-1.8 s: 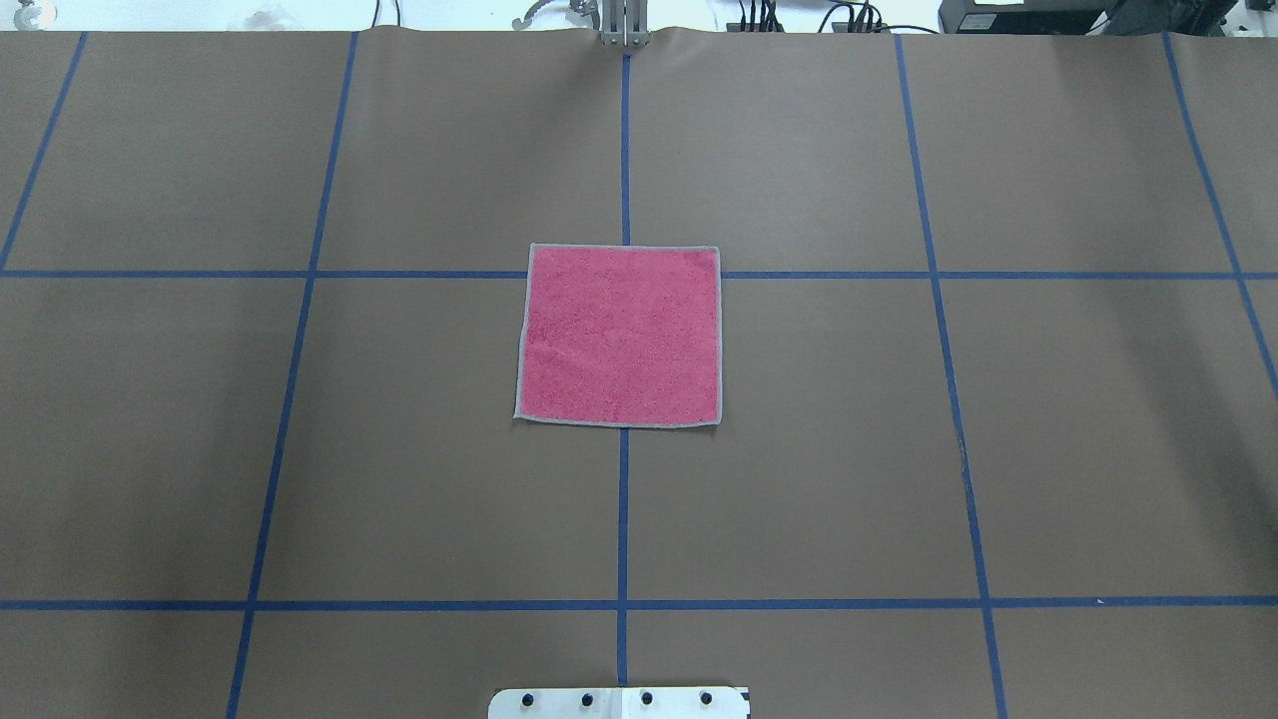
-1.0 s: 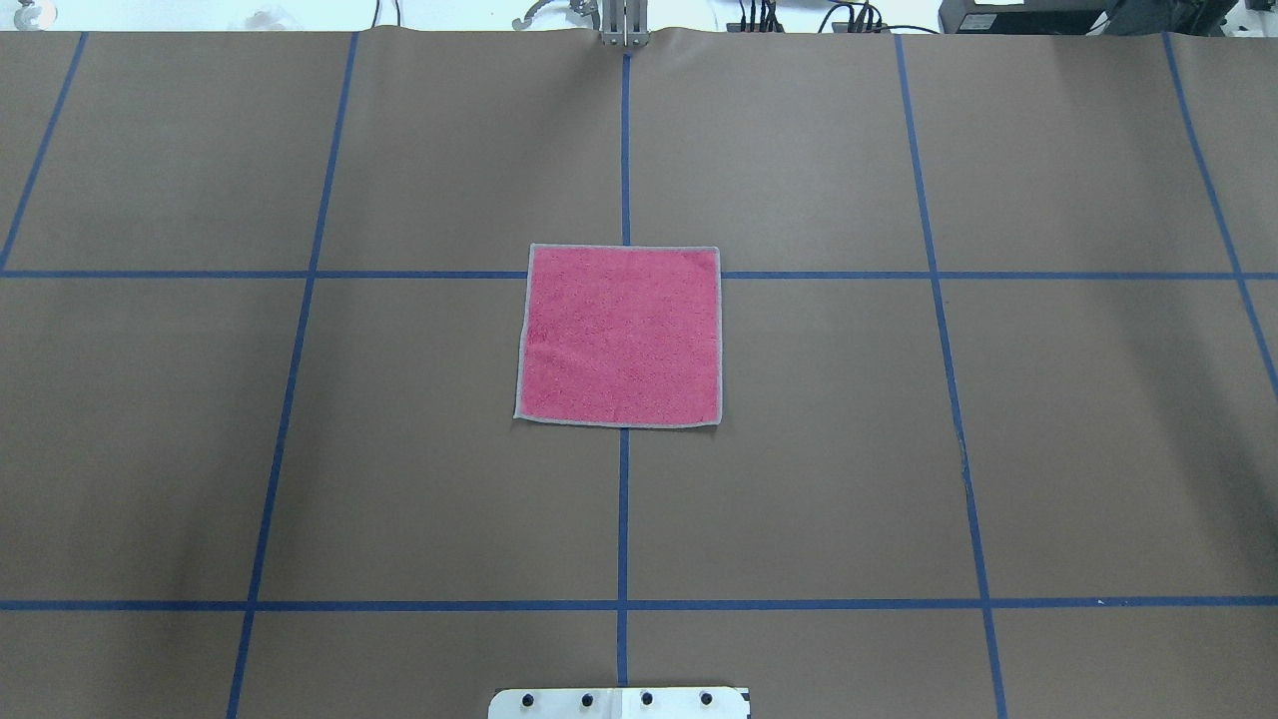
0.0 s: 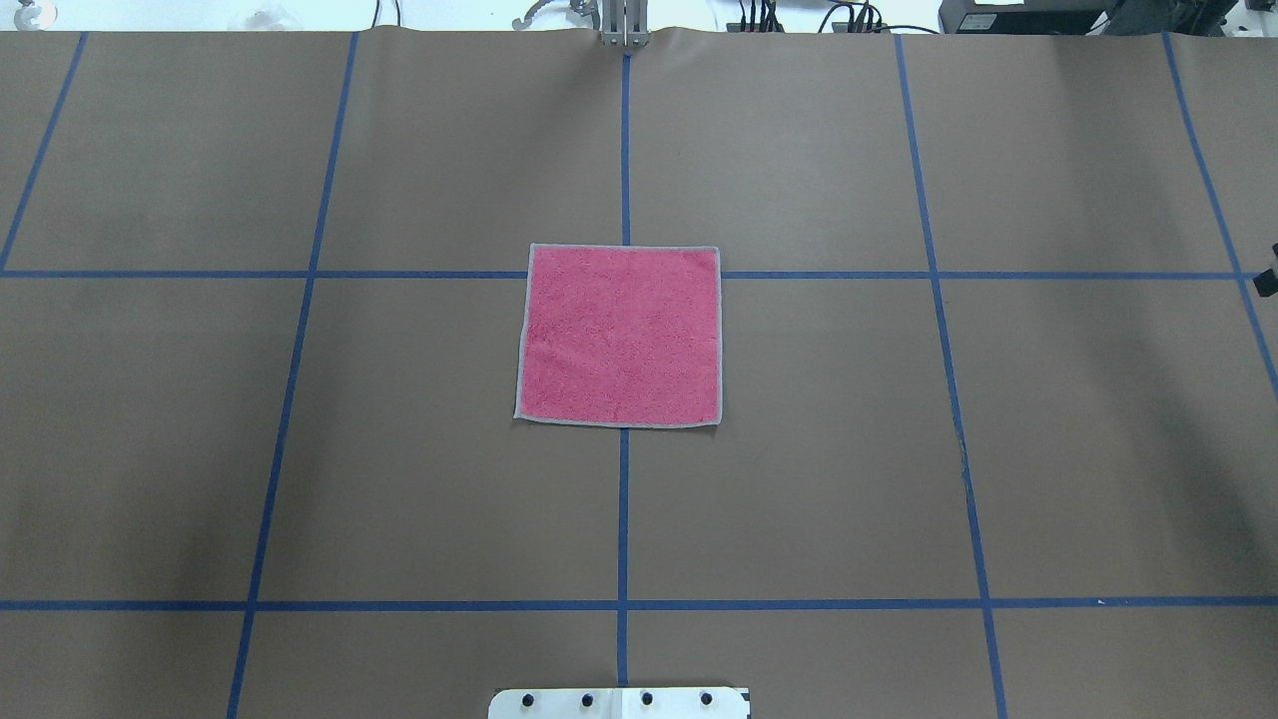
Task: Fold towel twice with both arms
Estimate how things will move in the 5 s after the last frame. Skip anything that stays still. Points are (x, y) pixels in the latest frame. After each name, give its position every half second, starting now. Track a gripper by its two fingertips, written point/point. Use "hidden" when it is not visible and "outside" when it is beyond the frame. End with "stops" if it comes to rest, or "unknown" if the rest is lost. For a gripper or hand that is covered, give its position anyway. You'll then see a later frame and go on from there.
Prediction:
robot's left gripper: outside outside outside/(30, 251) (115, 273)/(184, 236) (185, 284)/(255, 248) (198, 285)/(267, 249) (201, 285)/(270, 247) (205, 282)/(273, 244) (206, 281)/(274, 243) (212, 280)/(281, 241) (236, 280)/(304, 239)
robot's right gripper: (1258, 290)/outside (1080, 296)/(1153, 318) (874, 316)/(941, 355) (730, 364)/(789, 410) (700, 377)/(748, 425) (699, 388)/(738, 432) (702, 401)/(736, 441) (705, 412)/(727, 437) (712, 418)/(722, 430) (717, 421)/(717, 421) (723, 419)/(723, 419)

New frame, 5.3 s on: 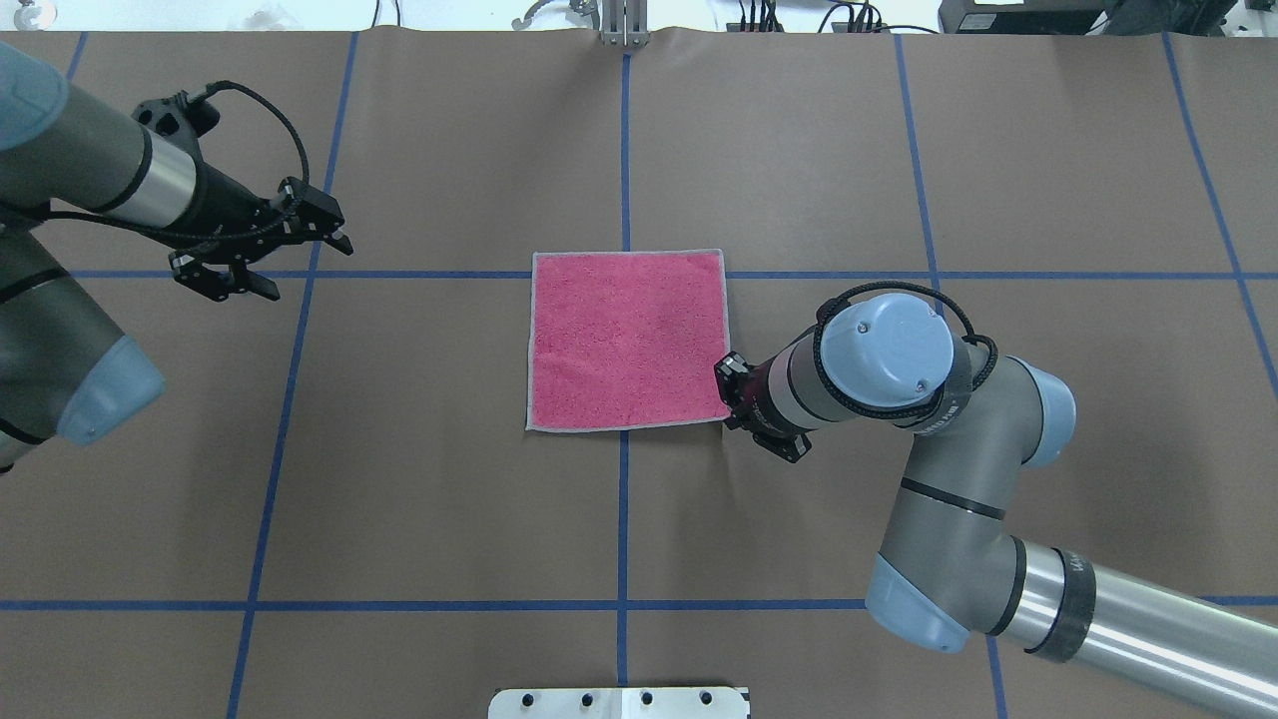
robot's left gripper: (285, 297)/(352, 256) (391, 371)/(457, 330) (454, 421)/(520, 384) (483, 444)/(545, 412) (504, 450)/(559, 418) (517, 457)/(566, 429) (533, 452)/(566, 433) (522, 461)/(579, 429) (529, 459)/(570, 435) (536, 457)/(572, 436) (540, 455)/(570, 438)

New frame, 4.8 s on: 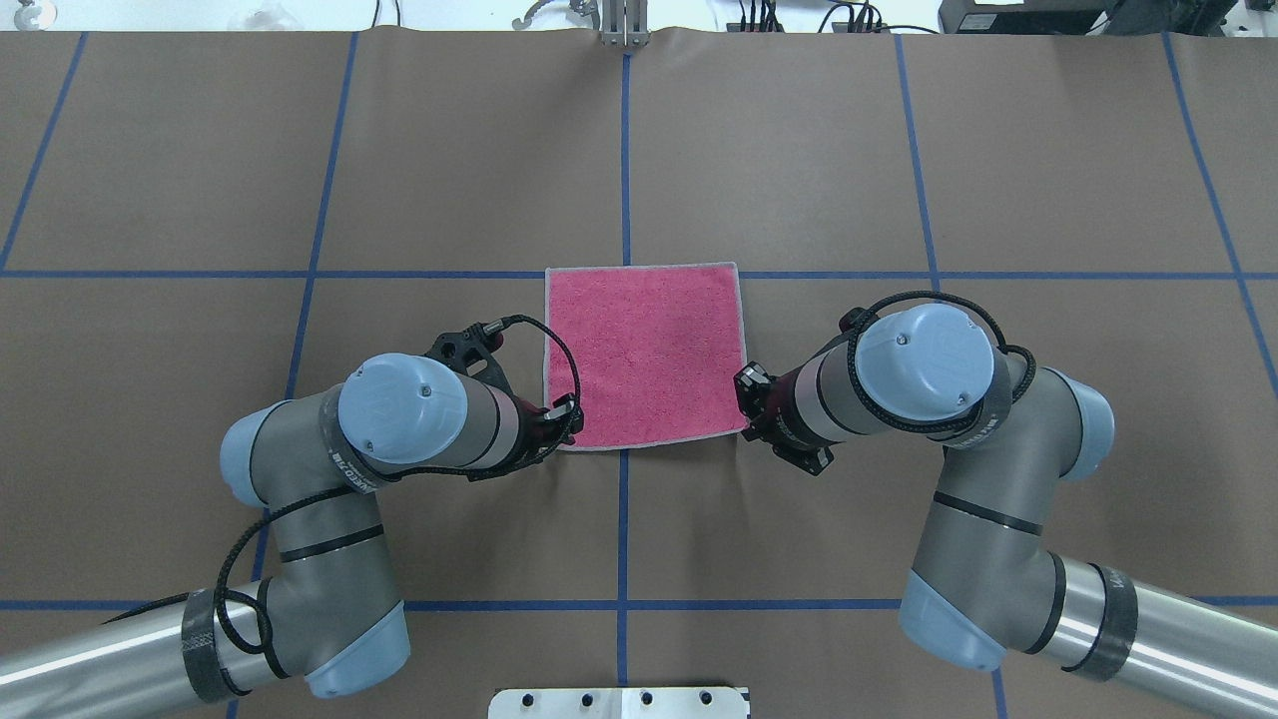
pink and grey towel: (645, 355) (645, 355) (645, 355) (645, 356) (645, 357) (645, 357) (654, 375) (655, 385) (656, 380) (656, 370) (657, 358)
robot's left gripper: (540, 455)/(571, 438) (541, 455)/(569, 439) (546, 451)/(562, 441) (549, 447)/(558, 442) (553, 444)/(554, 443) (555, 442)/(555, 442) (560, 446)/(560, 445) (551, 452)/(552, 452) (553, 438)/(553, 437) (556, 390)/(556, 390) (559, 350)/(559, 349)
robot's right gripper: (750, 431)/(750, 431) (750, 431)/(750, 431) (750, 432)/(750, 432) (751, 431)/(751, 431) (750, 432)/(750, 432) (749, 433)/(749, 433) (757, 447)/(757, 447) (760, 456)/(760, 456) (770, 427)/(770, 427) (765, 376)/(765, 376) (758, 347)/(758, 347)

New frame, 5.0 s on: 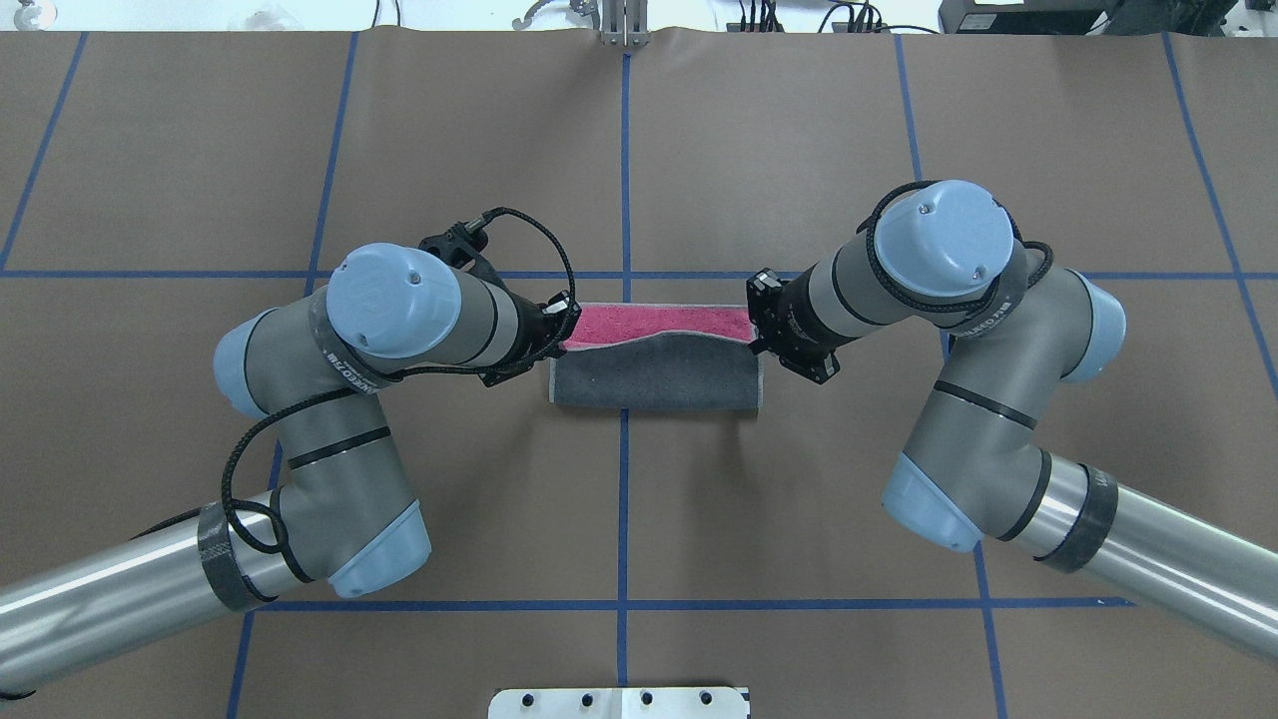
robot's left gripper: (559, 348)/(559, 348) (557, 332)/(558, 332) (556, 316)/(556, 316) (556, 311)/(557, 311) (558, 307)/(558, 307) (558, 305)/(559, 305) (558, 305)/(559, 305) (550, 305)/(563, 294) (537, 300)/(575, 267) (536, 288)/(576, 253) (535, 290)/(576, 254)
robot's right gripper: (757, 346)/(757, 346) (758, 332)/(758, 332) (755, 320)/(755, 320) (749, 310)/(749, 310) (749, 310)/(749, 310) (749, 309)/(749, 309) (745, 305)/(745, 305) (745, 300)/(745, 300) (736, 286)/(754, 312) (726, 273)/(767, 332) (736, 321)/(772, 376)

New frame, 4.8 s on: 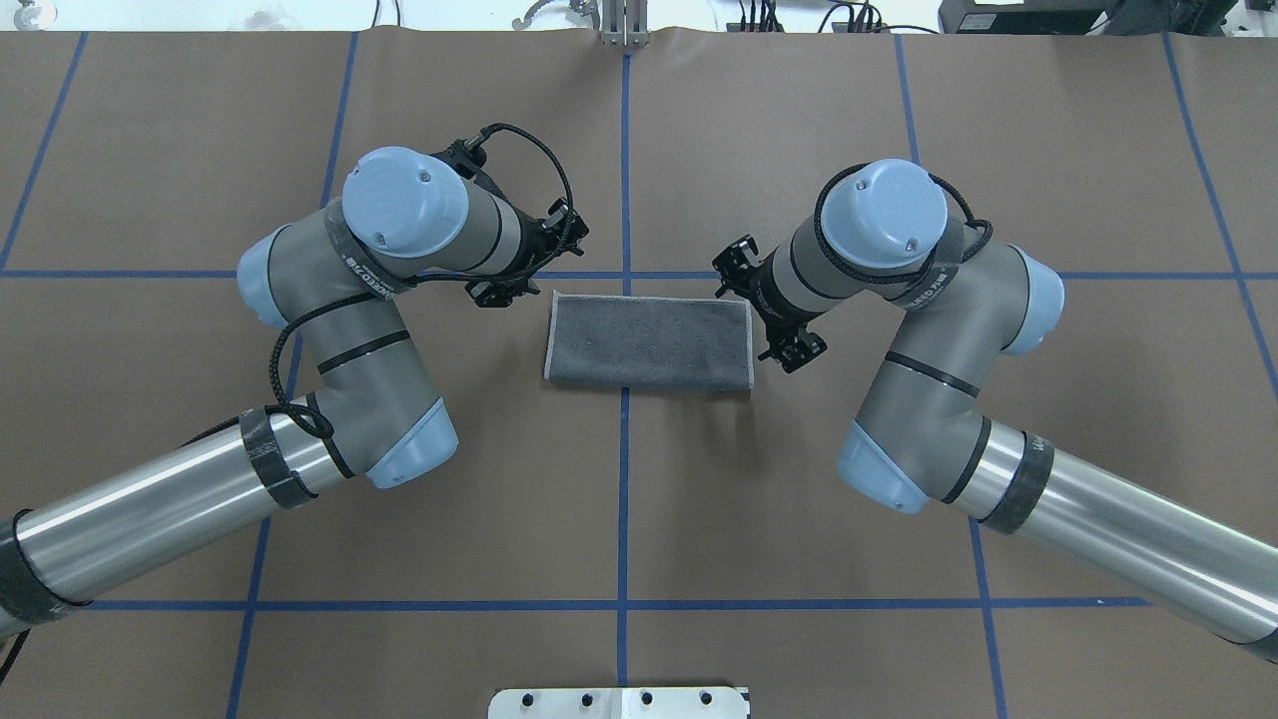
robot's right gripper: (725, 295)/(765, 354) (740, 347)/(770, 393) (735, 363)/(760, 407) (733, 375)/(751, 408) (736, 383)/(747, 401) (732, 364)/(756, 408) (733, 364)/(758, 409) (736, 374)/(752, 404) (740, 388)/(740, 388) (738, 386)/(738, 386) (729, 402)/(729, 402)

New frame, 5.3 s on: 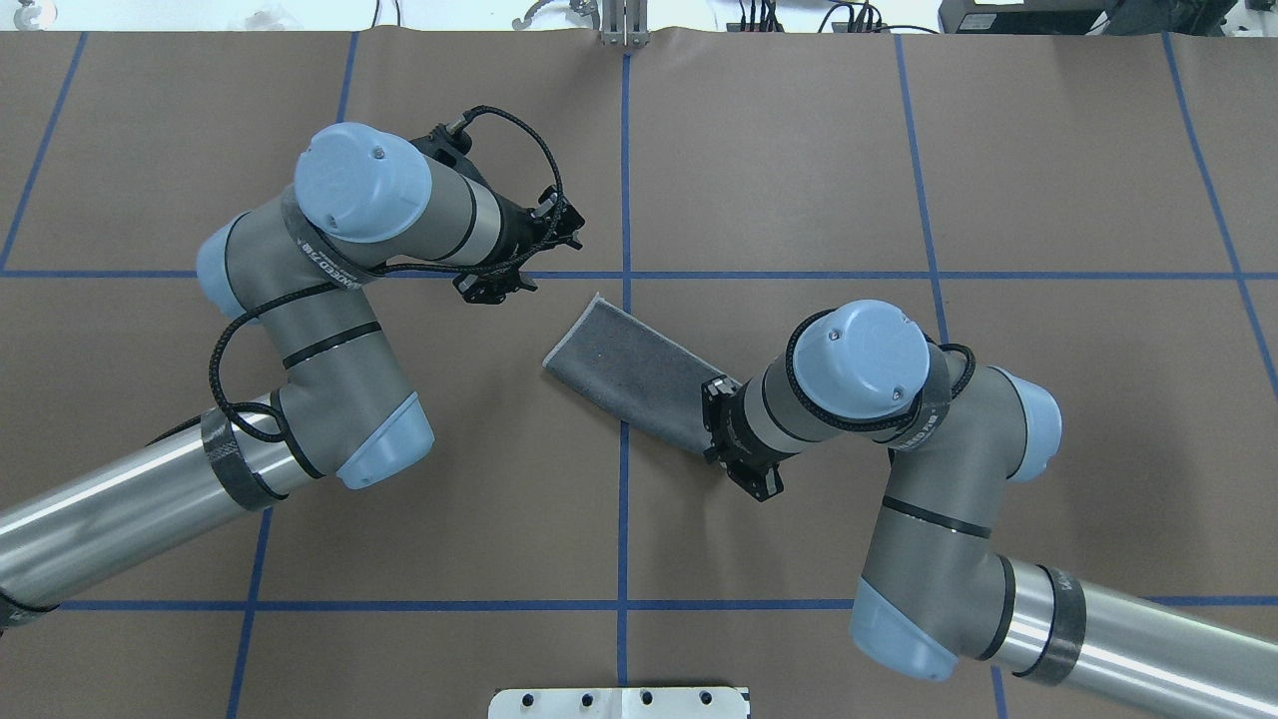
pink and grey towel: (647, 383) (647, 441) (647, 457) stops
robot's left gripper: (533, 282)/(574, 244) (522, 287)/(563, 249) (515, 293)/(557, 255) (506, 322)/(547, 285) (535, 373)/(574, 344) (539, 390)/(578, 365) (546, 389)/(578, 368) (550, 387)/(578, 369) stops
robot's right gripper: (714, 452)/(714, 452) (676, 528)/(676, 528) (654, 543)/(659, 554) (669, 447)/(698, 507) (712, 344)/(751, 418) (722, 328)/(762, 401) (723, 326)/(763, 399) (723, 325)/(763, 398) (725, 321)/(765, 395) (731, 314)/(771, 387) (734, 310)/(773, 384)

